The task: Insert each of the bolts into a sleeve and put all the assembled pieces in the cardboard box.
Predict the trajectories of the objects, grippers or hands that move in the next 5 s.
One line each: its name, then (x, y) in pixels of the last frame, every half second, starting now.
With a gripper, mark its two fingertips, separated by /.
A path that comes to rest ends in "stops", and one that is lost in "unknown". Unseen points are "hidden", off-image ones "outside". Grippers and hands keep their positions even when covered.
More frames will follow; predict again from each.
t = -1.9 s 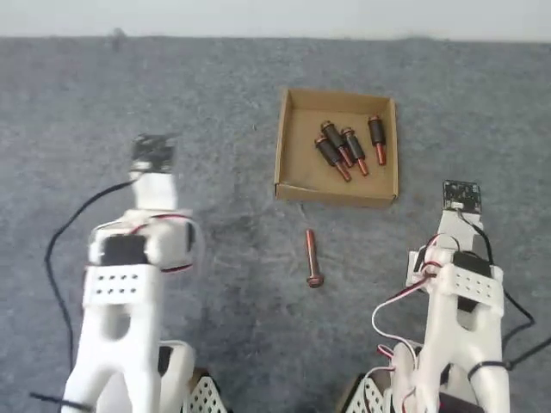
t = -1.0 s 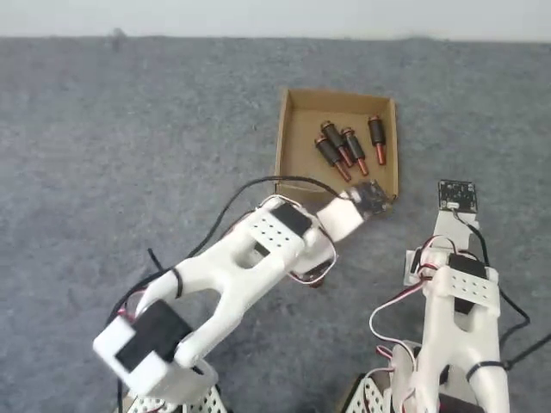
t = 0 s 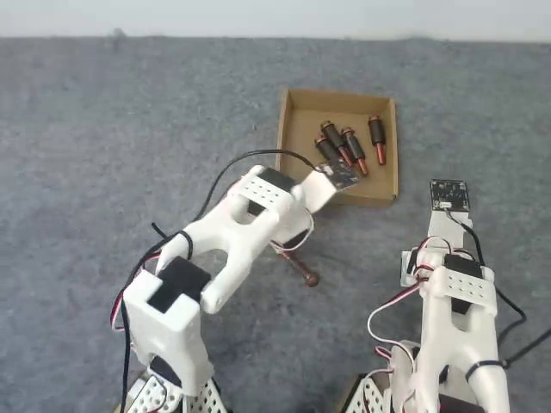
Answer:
copper bolt: (295, 264) (289, 268) (288, 276) (288, 278) (288, 278) hidden hidden hidden hidden (290, 277) hidden
left gripper: (275, 238)/(283, 245) (263, 242)/(270, 249) (257, 251)/(264, 257) (252, 257)/(259, 264) (254, 257)/(261, 266) (282, 264)/(284, 280) (299, 266)/(299, 287) (299, 265)/(300, 286) (297, 261)/(299, 283) (297, 259)/(300, 281) (298, 264)/(300, 285)

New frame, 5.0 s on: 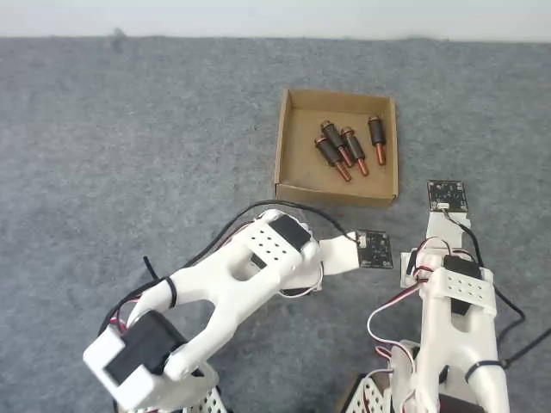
copper bolt: hidden hidden hidden hidden hidden (263, 253) (196, 232) (174, 246) (171, 248) stops
left gripper: (298, 264)/(300, 285) (298, 268)/(300, 288) (302, 268)/(305, 286) (305, 272)/(308, 283) (287, 257)/(293, 265) (263, 238)/(273, 244) (190, 219)/(202, 219) (165, 234)/(177, 231) (162, 236)/(174, 233) stops
right gripper: (418, 271)/(436, 272) (418, 271)/(436, 272) (418, 271)/(436, 272) (418, 271)/(436, 272) (418, 271)/(436, 272) (418, 271)/(436, 272) (419, 268)/(436, 269) (423, 248)/(440, 250) (418, 207)/(436, 209) (413, 166)/(432, 169) (410, 154)/(430, 157)

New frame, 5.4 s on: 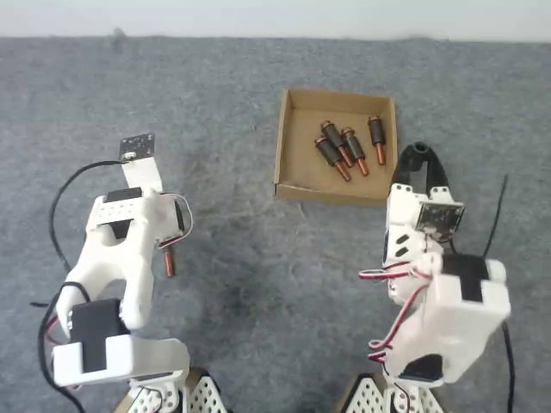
copper bolt: (167, 250) (167, 250) (167, 250) (169, 250) hidden hidden hidden (242, 158) (258, 165) (274, 172) (290, 182)
black sleeve: (418, 157) (396, 178) (375, 199) (342, 207) (323, 214) (303, 220) (295, 223) stops
left gripper: (159, 237)/(171, 235) (160, 237)/(172, 235) (160, 237)/(172, 236) (164, 233)/(176, 231) (173, 214)/(185, 213) (182, 195)/(194, 196) (207, 168)/(220, 170) (235, 151)/(248, 154) (251, 156)/(264, 159) (267, 161)/(281, 165) (283, 171)/(297, 176)
right gripper: (409, 151)/(429, 153) (387, 173)/(407, 174) (365, 196)/(386, 195) (334, 205)/(353, 201) (314, 212)/(333, 206) (294, 219)/(313, 212) (287, 222)/(305, 214) stops

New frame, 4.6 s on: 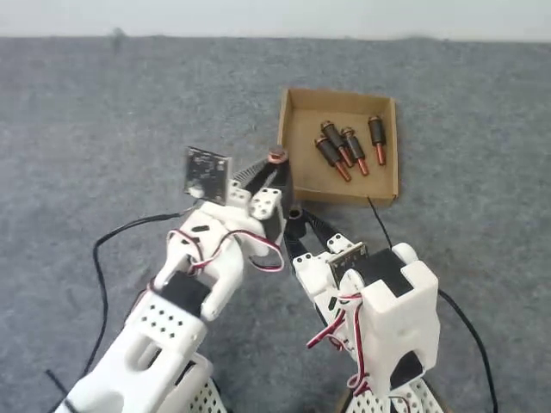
copper bolt: (277, 173) (290, 183) (288, 187) (288, 187) (285, 188) (286, 188) (286, 188) (289, 190) (293, 195) (295, 205) (293, 207)
left gripper: (270, 162)/(284, 166) (283, 172)/(297, 176) (282, 175)/(295, 180) (281, 175)/(295, 179) (277, 176)/(291, 180) (277, 176)/(291, 180) (278, 176)/(292, 179) (281, 179)/(295, 182) (286, 184)/(300, 187) (287, 193)/(301, 196) (284, 195)/(299, 198)

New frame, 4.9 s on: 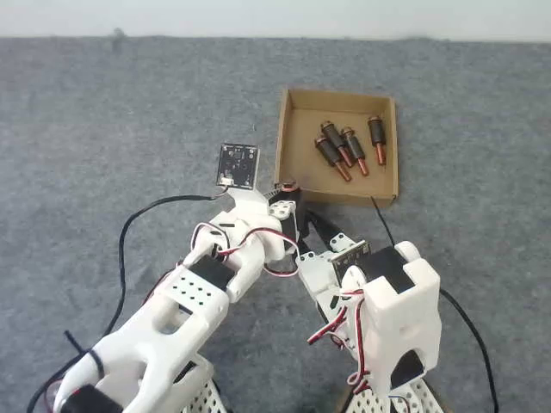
copper bolt: (292, 205) (295, 218) (298, 220) (301, 222) (304, 224) (304, 224) (304, 224) (304, 224) (314, 216) (343, 178) (344, 140)
black sleeve: (299, 224) (298, 223) (300, 223) (302, 222) (304, 222) (305, 221) (305, 221) (305, 221) (314, 214) (343, 176) (344, 139)
left gripper: (283, 192)/(298, 194) (288, 207)/(301, 211) (290, 209)/(304, 214) (292, 211)/(308, 217) (294, 213)/(311, 220) (283, 204)/(321, 229) (212, 182)/(219, 182) (176, 217)/(183, 217) (150, 240)/(157, 240) stops
right gripper: (291, 222)/(309, 214) (291, 222)/(309, 214) (293, 221)/(311, 214) (294, 220)/(313, 213) (296, 219)/(315, 213) (296, 219)/(315, 213) (296, 219)/(315, 213) (296, 219)/(315, 213) (306, 211)/(325, 205) (334, 172)/(354, 169) (335, 136)/(355, 132)

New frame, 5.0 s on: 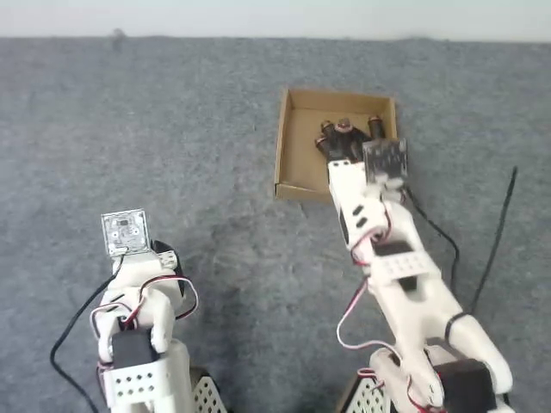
copper bolt: (344, 140) (354, 132) hidden hidden (367, 153) stops
black sleeve: (344, 139) (353, 127) hidden hidden (365, 146) stops
left gripper: (149, 241)/(156, 241) (149, 241)/(156, 241) (149, 241)/(156, 241) (149, 241)/(156, 241) (149, 241)/(156, 241) (149, 241)/(156, 241) (149, 241)/(156, 241) (149, 241)/(155, 241) (151, 244)/(158, 244) (159, 252)/(166, 252) (163, 258)/(170, 258)
right gripper: (335, 136)/(355, 132) (343, 126)/(362, 123) (357, 145)/(375, 143) (364, 142)/(383, 140) (373, 144)/(393, 143) (386, 192)/(404, 191) (383, 236)/(398, 236) (377, 261)/(389, 260) (373, 273)/(384, 272) (370, 281)/(381, 279) (369, 284)/(380, 282)

